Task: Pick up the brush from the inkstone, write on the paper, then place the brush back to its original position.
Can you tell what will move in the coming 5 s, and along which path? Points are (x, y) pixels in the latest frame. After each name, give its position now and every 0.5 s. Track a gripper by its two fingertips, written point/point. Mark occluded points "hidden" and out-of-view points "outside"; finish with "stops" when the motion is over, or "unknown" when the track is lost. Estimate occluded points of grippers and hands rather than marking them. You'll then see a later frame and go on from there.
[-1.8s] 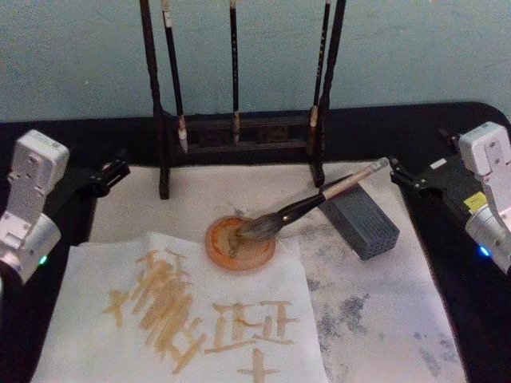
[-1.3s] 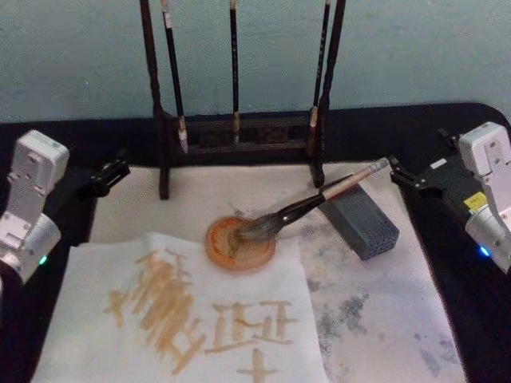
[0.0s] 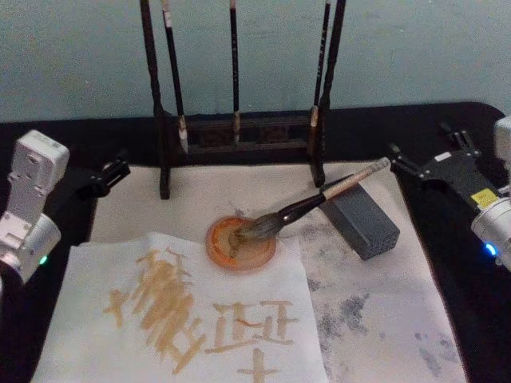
robot's right gripper: (393, 151)/(441, 131) (422, 149)/(453, 162) (401, 154)/(416, 179) (385, 145)/(395, 173) (377, 139)/(388, 168) (367, 135)/(377, 164) (369, 136)/(378, 166) (375, 145)/(383, 175) (374, 145)/(382, 175) (368, 141)/(377, 170) (368, 142)/(376, 169)

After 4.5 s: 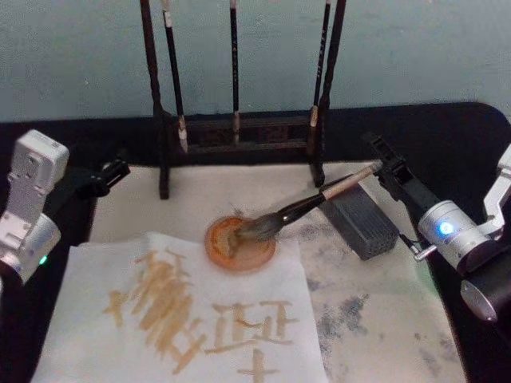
large calligraphy brush: (306, 205) (306, 205) (306, 205) (305, 204) (306, 198) (307, 176) (296, 169) (261, 178) (229, 193) (223, 212) (223, 232)
robot's right gripper: (368, 141)/(377, 170) (368, 142)/(376, 169) (370, 149)/(374, 162) (372, 153)/(374, 159) (373, 145)/(374, 151) (381, 109)/(383, 115) (357, 80)/(360, 84) (284, 90)/(291, 88) (232, 111)/(239, 106) (219, 135)/(227, 128) (211, 159)/(218, 152)

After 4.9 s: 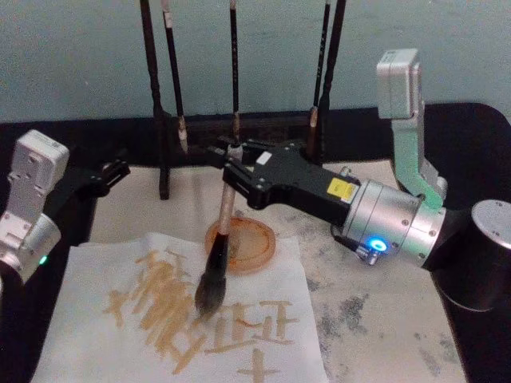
large calligraphy brush: (224, 228) (219, 249) (239, 255) (280, 246) (262, 224) (224, 231) (243, 251) (285, 238) (274, 207) (262, 221) (250, 235)
robot's right gripper: (214, 155)/(221, 148) (210, 176)/(217, 169) (238, 181)/(245, 174) (282, 172)/(289, 165) (266, 136)/(273, 130) (215, 156)/(222, 150) (245, 173)/(252, 167) (291, 161)/(298, 156) (289, 127)/(296, 123) (229, 147)/(236, 142) (226, 166)/(233, 161)

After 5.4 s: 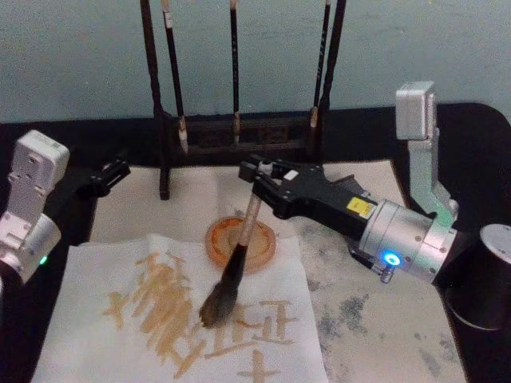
large calligraphy brush: (240, 246) (254, 229) (268, 213) (289, 190) (309, 172) (312, 180) (311, 194) (314, 202) (314, 205) stops
robot's right gripper: (246, 170)/(253, 165) (286, 165)/(293, 161) (294, 136)/(300, 132) (319, 104)/(325, 104) (376, 100)/(378, 106) (378, 122)/(379, 129) (373, 141)/(375, 147) (379, 150)/(381, 157) (378, 154)/(380, 161) (377, 156)/(378, 163) (374, 155)/(375, 161)

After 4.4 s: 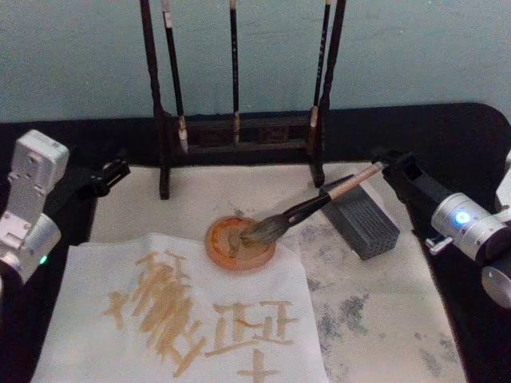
robot's right gripper: (377, 157)/(379, 163) (374, 154)/(376, 161) (375, 154)/(376, 161) (372, 147)/(376, 166) (371, 140)/(378, 173) (381, 151)/(397, 183) (386, 143)/(414, 166) (346, 140)/(396, 128) (344, 149)/(393, 128) (344, 152)/(392, 131) (342, 145)/(388, 126)

